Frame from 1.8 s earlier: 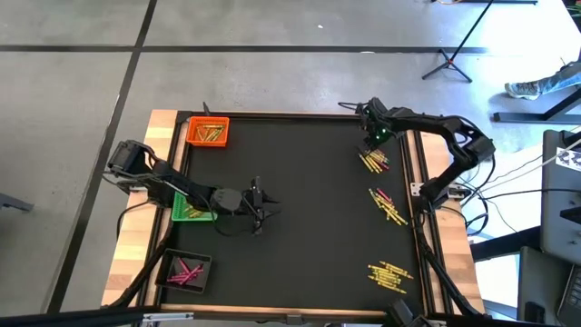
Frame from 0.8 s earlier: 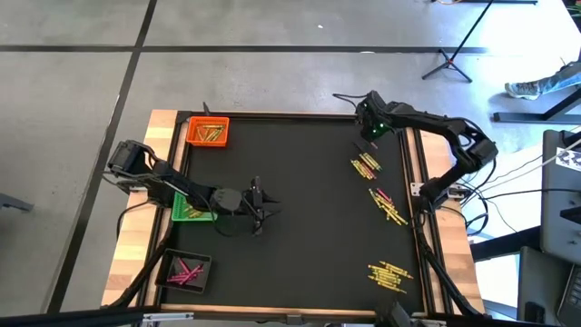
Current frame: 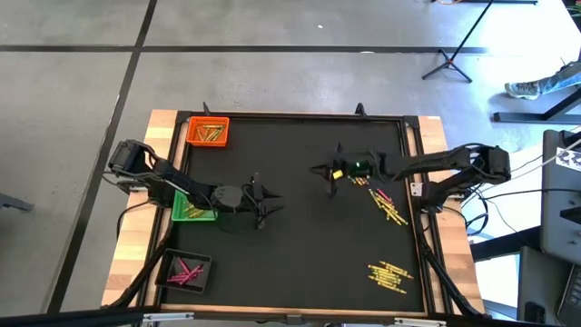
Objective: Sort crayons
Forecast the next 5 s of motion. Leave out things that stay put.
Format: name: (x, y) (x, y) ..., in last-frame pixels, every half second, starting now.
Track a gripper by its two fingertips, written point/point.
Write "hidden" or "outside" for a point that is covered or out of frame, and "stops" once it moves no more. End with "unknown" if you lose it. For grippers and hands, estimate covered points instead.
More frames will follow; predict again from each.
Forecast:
pink crayon: (310, 170) (297, 198) (289, 204) (288, 205) (269, 218) (246, 234) (219, 253) (196, 267) (192, 269) stops
left gripper: (283, 196)/(284, 206) (287, 202)/(289, 213) (290, 199)/(292, 211) (291, 203)/(292, 208) (272, 217)/(272, 220) (248, 233)/(247, 235) (220, 252)/(218, 254) (197, 266)/(194, 268) (193, 267)/(189, 270) (211, 255)/(205, 261) (239, 237)/(235, 244)
right gripper: (310, 171)/(310, 168) (297, 199)/(297, 196) (289, 206)/(289, 203) (286, 206)/(286, 203) (289, 212)/(289, 210) (294, 220)/(293, 217) (297, 227)/(296, 225) (294, 229)/(293, 227) (294, 229)/(293, 227) (304, 217)/(305, 214) (323, 198)/(326, 192)

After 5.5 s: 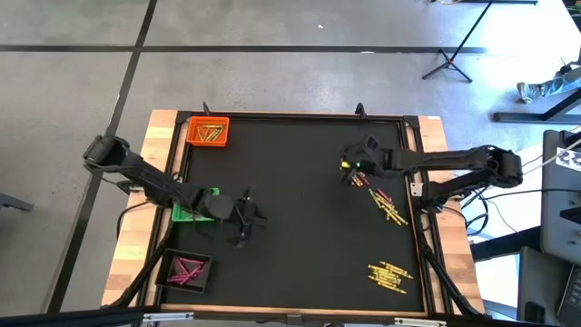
green-tipped yellow crayon: hidden (365, 167) (365, 167) (365, 167) (365, 165) (352, 161) (312, 174) (301, 184) (291, 193) stops
left gripper: (268, 218)/(264, 227) (285, 191)/(283, 200) (289, 187)/(289, 195) (289, 187)/(289, 195) (289, 187)/(289, 195) (289, 187)/(289, 196) (290, 185)/(291, 197) (293, 187)/(294, 199) (295, 189)/(296, 200) (292, 190)/(293, 198) (290, 192)/(290, 196)
right gripper: (341, 178)/(347, 171) (360, 167)/(369, 162) (362, 169)/(370, 163) (363, 170)/(370, 166) (363, 167)/(367, 164) (350, 162)/(353, 159) (311, 176)/(312, 174) (300, 187)/(300, 184) (291, 196)/(291, 192) (294, 199)/(293, 192) (297, 202)/(295, 192)

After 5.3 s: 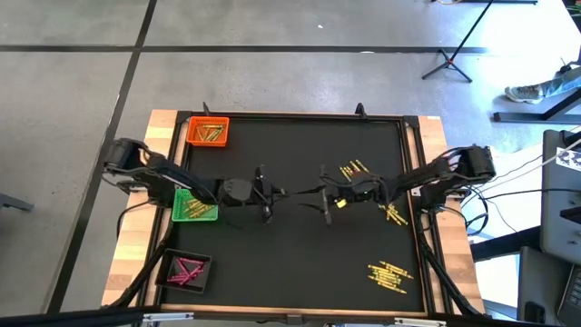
green-tipped yellow crayon: (289, 193) hidden hidden hidden hidden hidden (213, 131) stops
left gripper: (289, 193)/(289, 195) (258, 170)/(260, 172) (228, 147)/(230, 149) (214, 137)/(218, 139) (211, 134)/(217, 137) (224, 141)/(230, 145) (260, 163)/(264, 169) (276, 174)/(279, 180) stops
right gripper: (299, 203)/(296, 193) (304, 202)/(302, 192) (309, 201)/(307, 191) (311, 201)/(310, 191) (311, 201)/(310, 191) (314, 196)/(314, 186) (320, 183)/(322, 173) (337, 174)/(343, 166) (358, 170)/(365, 165) stops

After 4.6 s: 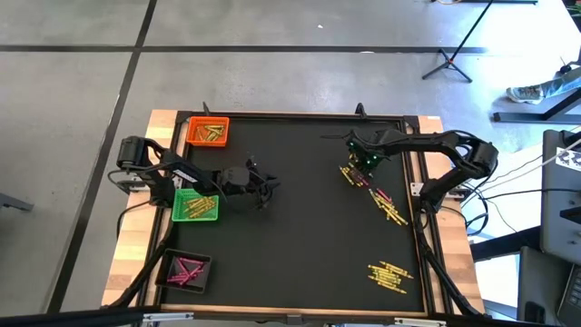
green-tipped yellow crayon: (363, 168) (363, 168) (342, 164) (316, 174) (310, 187) (306, 191) (303, 196) (295, 195) (266, 173) (238, 151) (214, 132)
left gripper: (278, 177)/(281, 183) (278, 178)/(281, 184) (279, 179)/(282, 186) (286, 180)/(288, 190) (293, 184)/(295, 195) (297, 189)/(298, 198) (300, 193)/(302, 200) (297, 193)/(298, 198) (268, 172)/(269, 176) (238, 151)/(240, 153) (213, 132)/(215, 132)
right gripper: (360, 171)/(366, 166) (361, 170)/(365, 167) (340, 165)/(343, 163) (316, 177)/(317, 174) (310, 190)/(310, 187) (306, 194)/(306, 191) (302, 198)/(302, 195) (300, 200)/(300, 198) (300, 198)/(300, 195) stops

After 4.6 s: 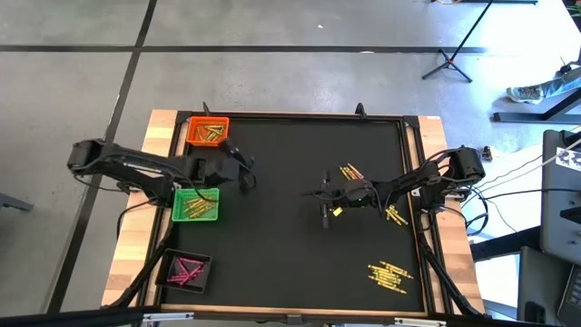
green-tipped yellow crayon: (232, 147) (209, 128) hidden hidden hidden (211, 134) stops
left gripper: (232, 147)/(234, 149) (208, 128)/(211, 128) (208, 131)/(211, 132) (206, 132)/(213, 134) (242, 159)/(246, 163) (279, 185)/(279, 192) (286, 192)/(286, 200) stops
right gripper: (301, 195)/(301, 193) (301, 195)/(301, 193) (301, 195)/(301, 193) (302, 196)/(302, 193) (305, 191)/(305, 187) (307, 186)/(308, 180) (332, 174)/(336, 167) (347, 174)/(353, 169) (350, 175)/(356, 170) stops

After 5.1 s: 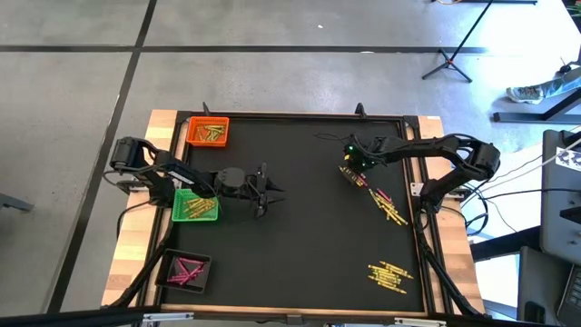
yellow-wrapped crayon: (355, 172) (347, 170) (334, 172) (318, 179) (312, 183) (307, 191) (309, 194) (297, 188) (260, 163) (225, 138) (212, 134)
left gripper: (286, 191)/(286, 199) (286, 191)/(286, 199) (287, 189)/(287, 198) (291, 185)/(292, 196) (302, 185)/(303, 197) (313, 187)/(314, 198) (314, 193)/(314, 199) (300, 189)/(300, 191) (260, 163)/(262, 165) (225, 138)/(227, 140) (212, 133)/(214, 134)
right gripper: (353, 174)/(357, 171) (345, 171)/(348, 168) (333, 173)/(335, 171) (317, 181)/(317, 178) (311, 185)/(311, 182) (306, 194)/(306, 190) (305, 195)/(305, 191) (305, 198)/(305, 191) stops

